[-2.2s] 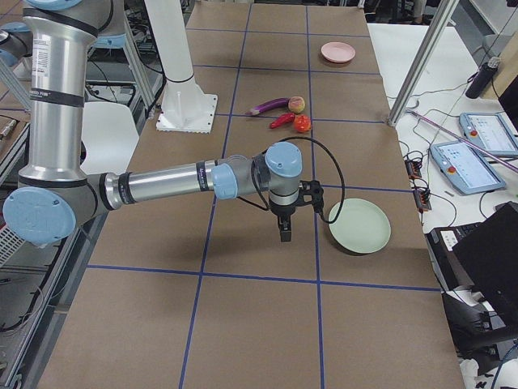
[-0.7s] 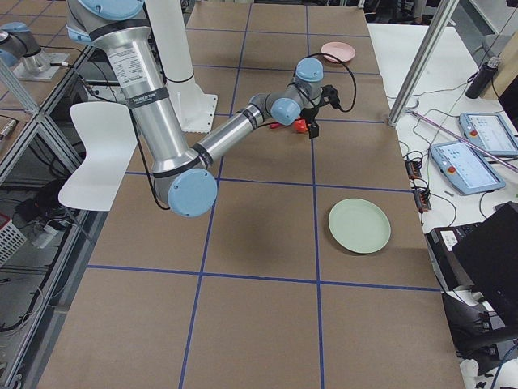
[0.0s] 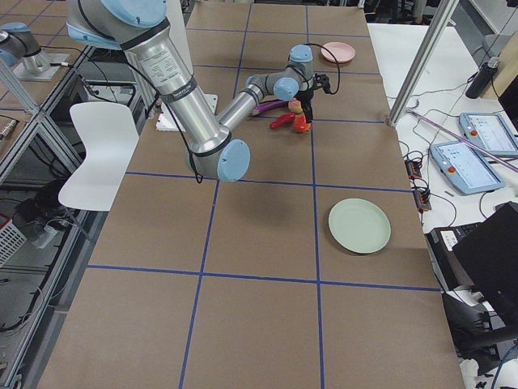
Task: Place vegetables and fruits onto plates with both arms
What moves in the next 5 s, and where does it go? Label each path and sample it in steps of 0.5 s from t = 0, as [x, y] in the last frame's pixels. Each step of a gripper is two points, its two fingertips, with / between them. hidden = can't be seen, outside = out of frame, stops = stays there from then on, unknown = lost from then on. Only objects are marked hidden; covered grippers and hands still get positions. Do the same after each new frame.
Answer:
red pomegranate: [302, 123] [302, 123] [302, 123] [302, 124] [309, 131] [330, 153] [350, 176] [360, 202] [357, 216] [354, 228] [352, 237]
robot's right gripper: [303, 108]/[308, 123] [303, 107]/[307, 119] [302, 113]/[306, 124] [301, 118]/[305, 128] [307, 116]/[311, 125] [328, 126]/[336, 135] [348, 170]/[360, 182] [356, 195]/[368, 209] [358, 182]/[370, 200] [341, 133]/[346, 149] [317, 99]/[318, 113]

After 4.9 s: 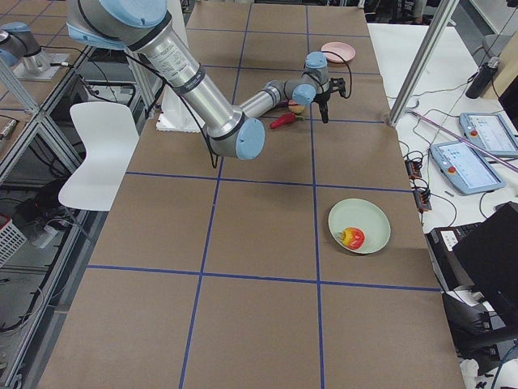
yellow-pink peach: [296, 105] [296, 105] [296, 105] [296, 105] [300, 102] [309, 110] [333, 143] [357, 176] [351, 207] [348, 210] [345, 212]
robot's left gripper: outside outside outside outside outside outside outside outside outside outside outside/[308, 0]
robot's right gripper: [323, 108]/[325, 122] [306, 89]/[307, 101] [301, 93]/[301, 104] [297, 97]/[298, 108] [296, 99]/[297, 109] [305, 93]/[307, 102] [331, 112]/[336, 122] [351, 166]/[362, 179] [347, 197]/[359, 212] [347, 191]/[359, 210] [350, 191]/[360, 212]

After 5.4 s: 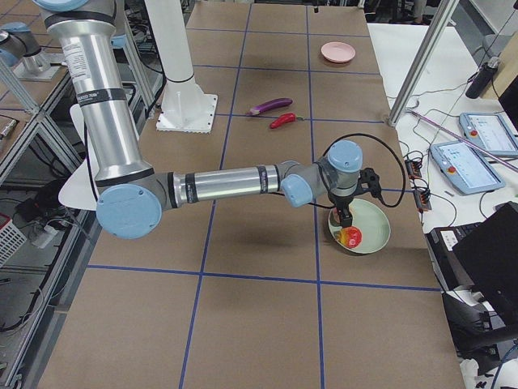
purple eggplant: [270, 106] [270, 106] [270, 106] [270, 106] [272, 106] [285, 91] [302, 72] [317, 54] [328, 42] stops
robot's left gripper: [317, 8]/[315, 14] [310, 36]/[307, 42] [291, 72]/[292, 80] [282, 93]/[286, 104] [282, 101]/[285, 109] [297, 90]/[298, 95] [326, 61]/[325, 66] [343, 45]/[341, 49] [344, 46]/[340, 53] [347, 45]/[342, 57] [335, 61]/[334, 71]
robot's right gripper: [334, 200]/[342, 223] [284, 222]/[287, 249] [263, 235]/[264, 264] stops

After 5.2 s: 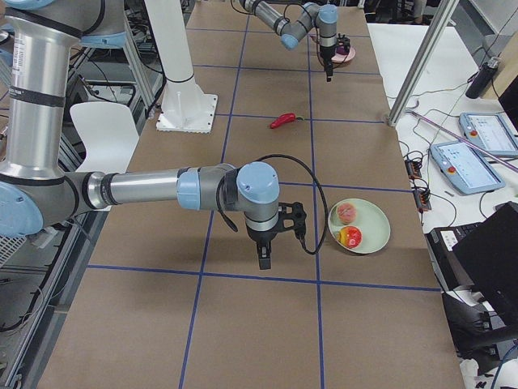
red chili pepper: [284, 120] [284, 120] [284, 120] [284, 120] [294, 110] [310, 95] [325, 79] [335, 63] [343, 52] stops
robot's left gripper: [325, 73]/[328, 83] [297, 101]/[304, 110] [281, 110]/[286, 121] [281, 113]/[285, 122] [282, 115]/[284, 121] [298, 104]/[300, 108] [330, 73]/[330, 77] [349, 53]/[347, 57] [347, 46]/[345, 51] [347, 41]/[341, 53] [345, 38]/[340, 48]

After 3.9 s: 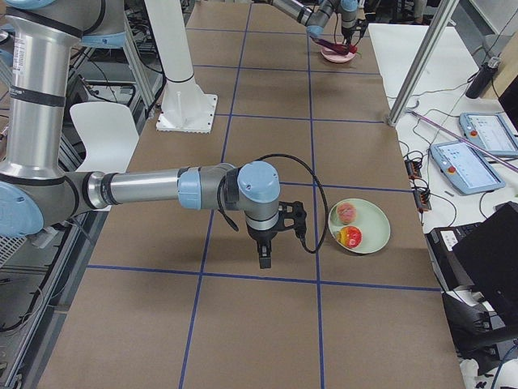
robot's left gripper: [348, 47]/[346, 51] [347, 42]/[342, 53] [346, 41]/[341, 51] [338, 24]/[335, 32] [310, 5]/[307, 13] outside outside outside stops
robot's right gripper: [264, 233]/[266, 262] [264, 233]/[266, 262] [264, 233]/[266, 262] [264, 233]/[266, 262] [266, 232]/[268, 260] [266, 231]/[268, 260] [266, 232]/[268, 261] [266, 232]/[267, 261] [267, 228]/[268, 257] [267, 220]/[268, 249] [267, 214]/[268, 243]

